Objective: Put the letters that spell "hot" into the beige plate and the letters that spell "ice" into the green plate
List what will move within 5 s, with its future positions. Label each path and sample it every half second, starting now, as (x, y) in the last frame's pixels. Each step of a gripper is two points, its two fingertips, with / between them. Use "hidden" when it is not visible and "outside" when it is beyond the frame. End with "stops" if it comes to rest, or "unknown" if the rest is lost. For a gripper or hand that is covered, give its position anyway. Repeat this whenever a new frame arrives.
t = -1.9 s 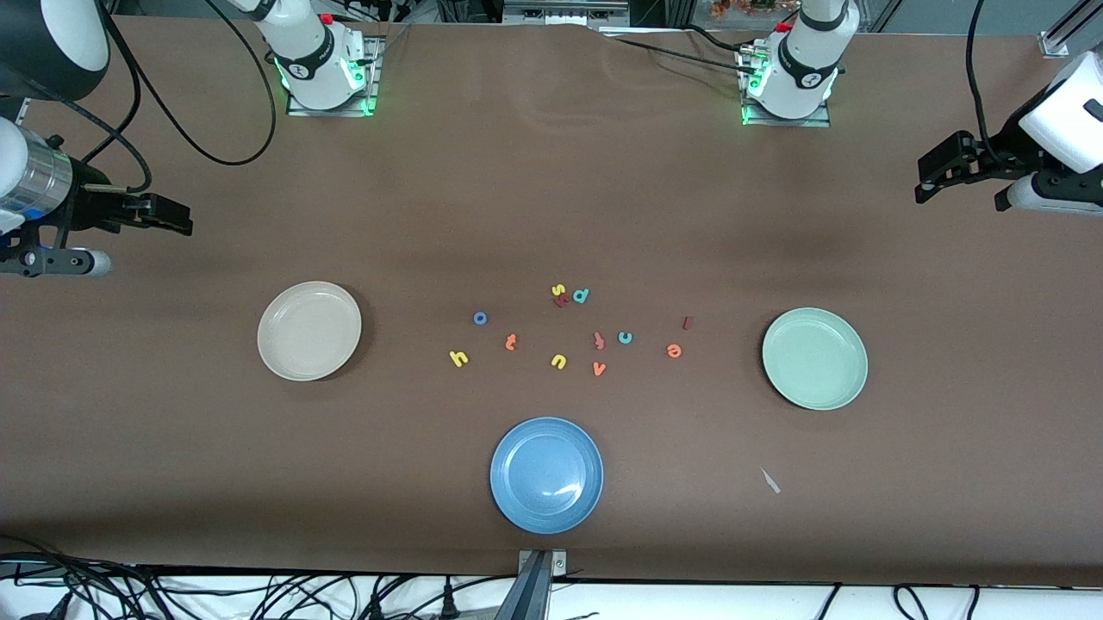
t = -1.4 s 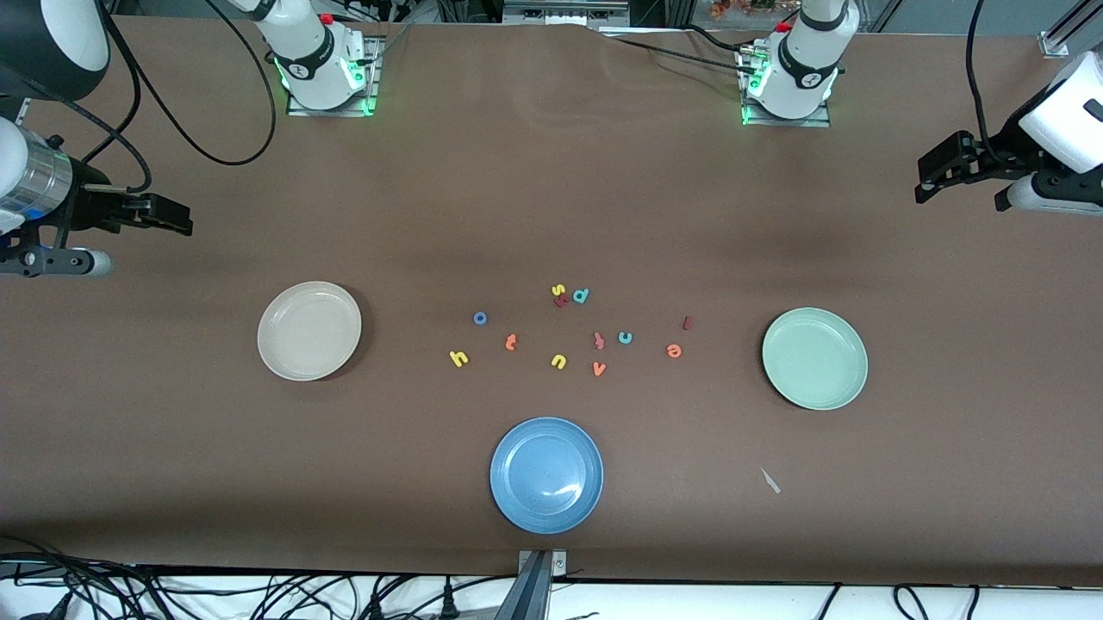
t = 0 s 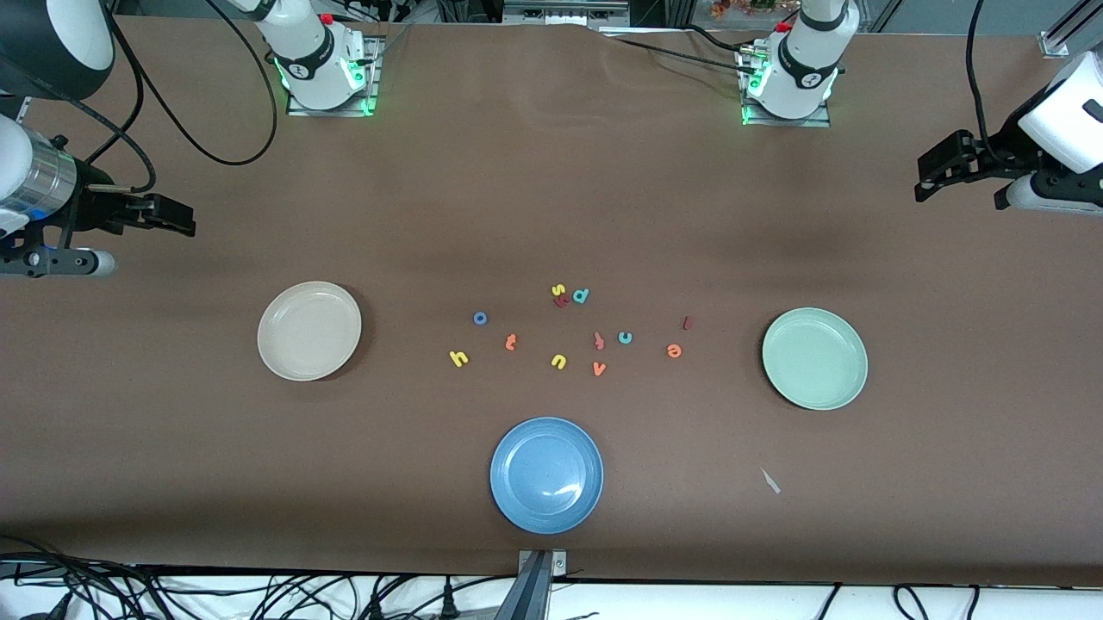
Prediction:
robot's left gripper: (919, 195)/(992, 202) (919, 195)/(992, 202) (911, 198)/(983, 205) (838, 241)/(899, 253) (732, 299)/(783, 316) (692, 314)/(738, 331) (663, 311)/(706, 327) (674, 315)/(697, 324) (675, 315)/(695, 322) (683, 320)/(686, 321) (727, 331)/(730, 332)
robot's right gripper: (125, 228)/(191, 230) (125, 228)/(191, 230) (126, 229)/(191, 231) (126, 229)/(191, 231) (181, 242)/(244, 248) (288, 275)/(343, 287) (368, 303)/(417, 316) (408, 329)/(455, 330) (424, 344)/(467, 330) (429, 358)/(471, 342) (432, 365)/(470, 350)

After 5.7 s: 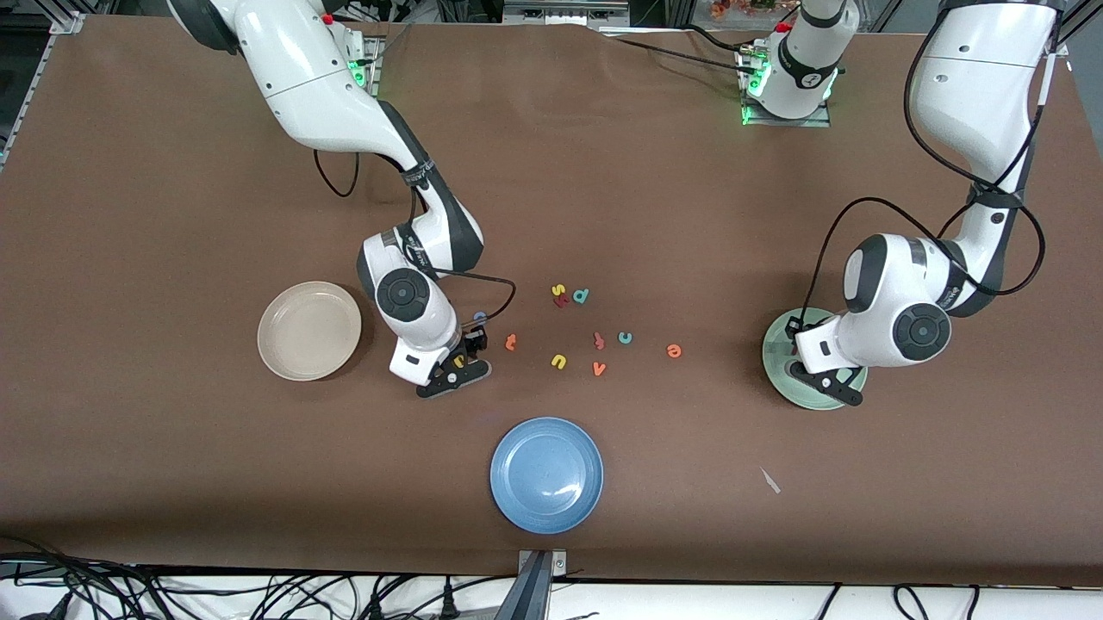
yellow letter h: (458, 360) (458, 362) hidden hidden hidden hidden hidden hidden (319, 338) stops
orange letter e: (674, 351) (674, 351) (674, 351) hidden hidden hidden hidden hidden hidden hidden (777, 360)
robot's left gripper: (795, 339)/(803, 343) (754, 328)/(791, 349) (683, 314)/(723, 341) (665, 329)/(703, 355) (655, 332)/(690, 358) (665, 345)/(677, 354) (696, 352)/(708, 359) (786, 357)/(799, 365) (790, 350)/(806, 359) (748, 336)/(788, 363) (674, 322)/(718, 340)
robot's right gripper: (442, 365)/(471, 354) (452, 364)/(464, 359) (440, 366)/(453, 362) (358, 367)/(372, 364) (316, 344)/(329, 341) (297, 336)/(316, 332) (293, 329)/(340, 326) (376, 321)/(419, 335) (441, 319)/(483, 333) (444, 316)/(488, 322) (447, 320)/(489, 325)

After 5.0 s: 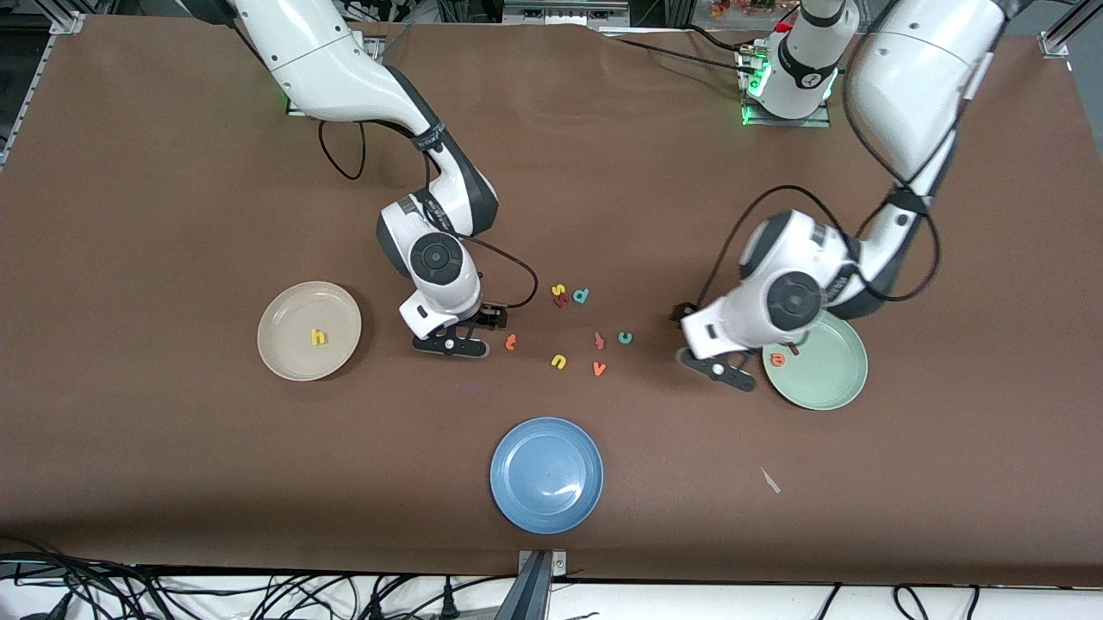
teal letter c: (624, 338) hidden hidden hidden hidden hidden hidden hidden hidden hidden (820, 343)
robot's left gripper: (680, 323)/(723, 343) (609, 314)/(653, 327) (614, 324)/(640, 332) (608, 327)/(632, 335) (610, 330)/(629, 335) (620, 338)/(631, 342) (685, 344)/(698, 346) (771, 338)/(784, 339) (817, 336)/(830, 338) (799, 340)/(836, 346) (836, 297)/(897, 306)
robot's right gripper: (447, 320)/(489, 325) (457, 321)/(492, 326) (464, 319)/(492, 323) (469, 319)/(491, 322) (472, 319)/(489, 322) (473, 320)/(486, 323) (471, 325)/(484, 328) (399, 337)/(412, 339) (324, 332)/(338, 332) (319, 324)/(336, 322) (351, 320)/(396, 324)

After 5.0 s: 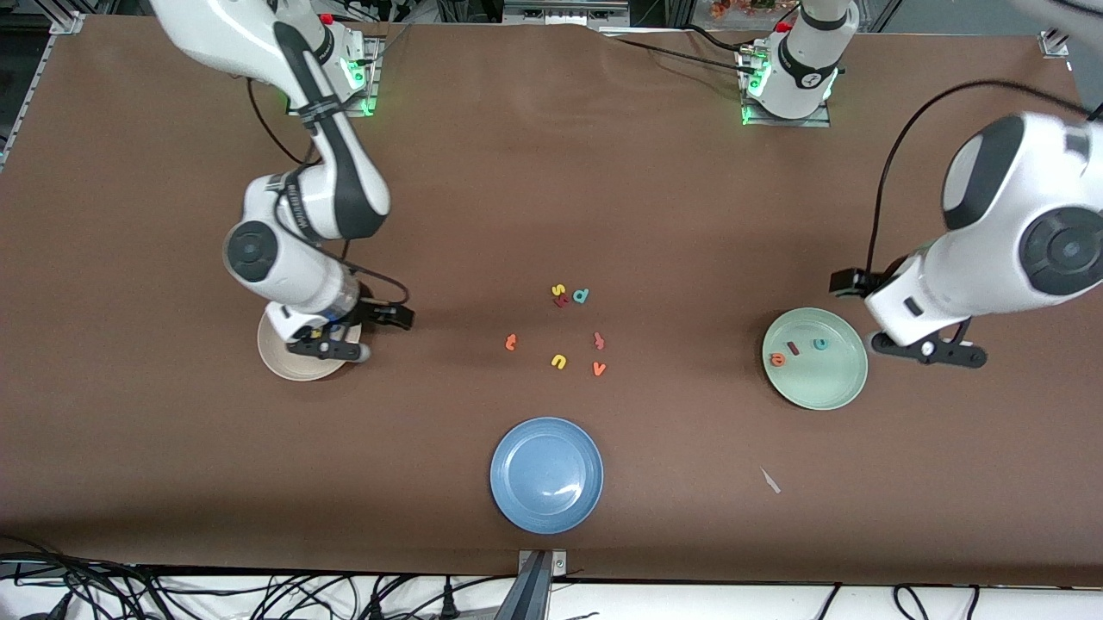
orange letter t: (510, 343) (510, 343) hidden hidden hidden hidden hidden hidden hidden hidden (321, 334)
robot's left gripper: (841, 289)/(903, 298) (875, 246)/(948, 255) (892, 248)/(960, 250) (886, 216)/(955, 218) (884, 210)/(953, 212) (890, 208)/(959, 210) stops
robot's right gripper: (361, 319)/(405, 325) (429, 321)/(474, 333) (468, 335)/(512, 348) (483, 335)/(526, 346) (495, 333)/(527, 342) (504, 339)/(521, 344) (507, 341)/(516, 343) (437, 341)/(447, 343) (336, 333)/(346, 332) (307, 328)/(319, 327) (291, 329)/(335, 326)

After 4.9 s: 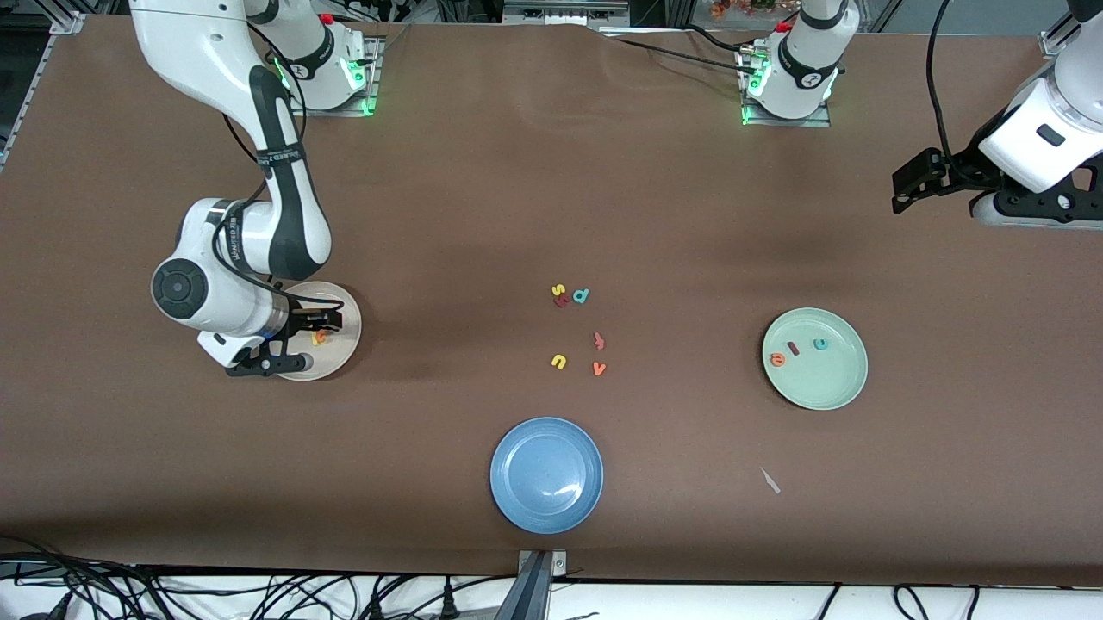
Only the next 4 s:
robot's right gripper: (295, 328)/(333, 325) (287, 328)/(334, 326) (196, 305)/(249, 302) (126, 212)/(188, 209) (92, 180)/(159, 176) (89, 194)/(157, 191) (86, 201)/(154, 197) stops

